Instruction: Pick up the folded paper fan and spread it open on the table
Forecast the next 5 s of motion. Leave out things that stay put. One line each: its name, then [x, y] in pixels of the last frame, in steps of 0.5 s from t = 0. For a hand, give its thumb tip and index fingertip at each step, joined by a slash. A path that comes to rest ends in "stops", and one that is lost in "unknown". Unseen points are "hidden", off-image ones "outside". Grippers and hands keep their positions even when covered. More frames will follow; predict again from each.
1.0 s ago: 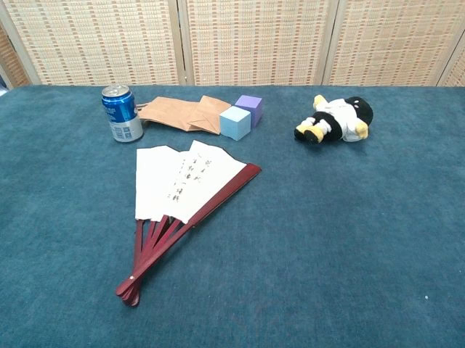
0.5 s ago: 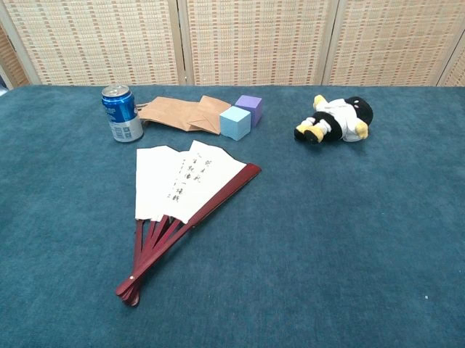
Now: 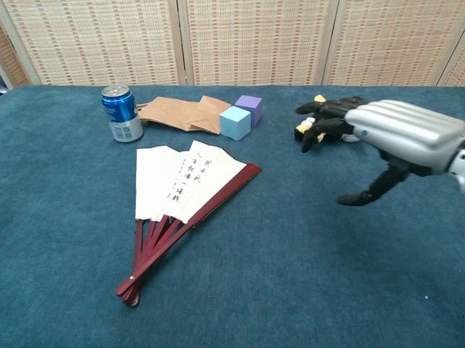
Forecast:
paper folding fan with red ribs: [177, 201] [177, 201] [177, 201] [175, 198] [162, 174] [125, 122] [109, 94] [100, 98] [93, 96] [92, 91] [99, 82]
left robot hand: outside outside outside outside outside outside [20, 191]/[43, 149] [84, 154]/[78, 114] [93, 144]/[77, 119] [76, 130]/[65, 115] [48, 112]/[39, 97]
right robot hand: [339, 200]/[304, 150] [246, 216]/[220, 183] [214, 225]/[194, 199] [197, 218]/[187, 202] [182, 179]/[179, 166] [155, 100]/[155, 87] [132, 68]/[132, 52] [118, 74]/[121, 59] [107, 77]/[111, 62] [106, 75]/[109, 60] [117, 62]/[120, 47]

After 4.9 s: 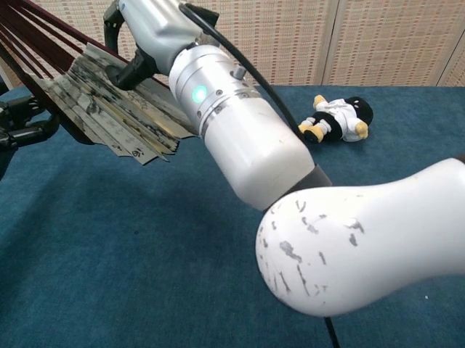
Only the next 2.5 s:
paper folding fan with red ribs: [92, 84] [129, 74] [171, 102] [200, 150] [212, 191] [253, 229]
left robot hand: [57, 116]/[46, 102] [14, 98]/[11, 81] [23, 110]/[41, 100] [24, 140]/[31, 100] [17, 139]/[15, 98] [7, 154]/[22, 107]
right robot hand: [109, 69]/[112, 54] [149, 37]/[150, 18] [191, 75]/[193, 60] [231, 154]/[230, 140] [312, 219]/[254, 160] [394, 300]/[302, 221]

